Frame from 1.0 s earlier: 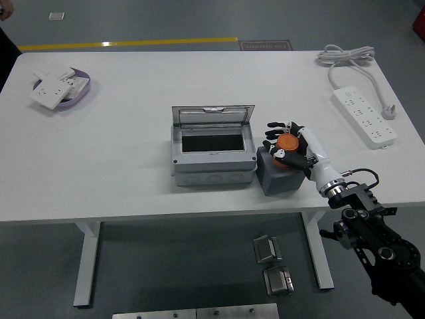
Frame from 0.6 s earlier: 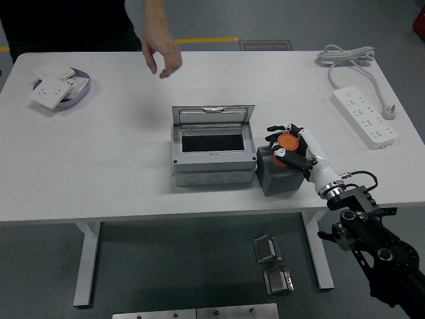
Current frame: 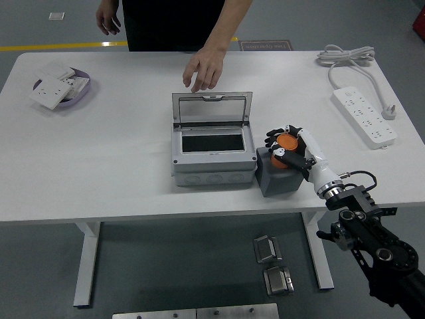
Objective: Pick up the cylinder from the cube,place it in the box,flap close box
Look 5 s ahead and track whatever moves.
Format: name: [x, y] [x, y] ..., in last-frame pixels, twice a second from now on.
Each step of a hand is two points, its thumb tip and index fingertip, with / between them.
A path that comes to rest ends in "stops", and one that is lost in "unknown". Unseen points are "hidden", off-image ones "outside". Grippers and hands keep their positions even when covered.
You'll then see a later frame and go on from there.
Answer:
orange cylinder: [285, 150] [277, 130] [220, 122] [210, 132] [216, 134] [221, 135] [216, 137] [216, 143] [220, 148] stops
black and white robot hand: [273, 143]/[267, 134] [263, 124]/[258, 114] [201, 126]/[193, 118] [194, 140]/[186, 123] [200, 142]/[191, 126] [201, 138]/[193, 128] [196, 144]/[187, 130] [192, 141]/[186, 127] [195, 131]/[195, 104] [224, 92]/[228, 69] [229, 105]/[232, 84]
human hand on the right: [187, 86]/[193, 92] [197, 101]/[205, 119] [200, 90]/[205, 110] [202, 85]/[205, 112] [203, 84]/[205, 114] [204, 84]/[205, 115] [204, 84]/[205, 116] [204, 84]/[205, 116] [203, 83]/[205, 119] stops
human hand on the left: [120, 26]/[115, 34] [122, 28]/[118, 36] [133, 32]/[131, 36] [134, 33]/[130, 37] [135, 33]/[132, 37] [135, 33]/[132, 37] [135, 33]/[132, 37] [135, 33]/[132, 38] [134, 33]/[130, 39] [132, 34]/[128, 40] [130, 35]/[127, 41]

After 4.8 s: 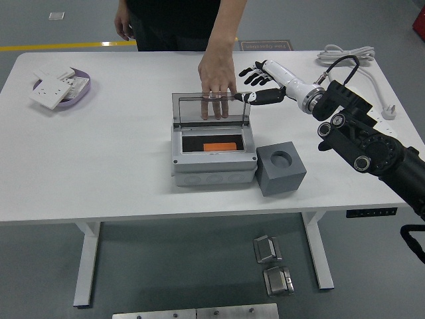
transparent box flap: [212, 109] [212, 116] [212, 127] [212, 138] stops
black and white robot hand: [235, 96]/[240, 75] [220, 119]/[221, 96] [208, 141]/[207, 117] [220, 139]/[220, 116] [278, 102]/[283, 80] [377, 77]/[386, 61] [386, 74]/[396, 59] [378, 74]/[388, 58] [375, 75]/[385, 60] [371, 74]/[381, 59] [369, 75]/[379, 59]
human hand on the left: [131, 35]/[127, 41] [130, 35]/[126, 41] [122, 27]/[120, 32] [110, 15]/[111, 20] outside outside outside outside outside outside outside

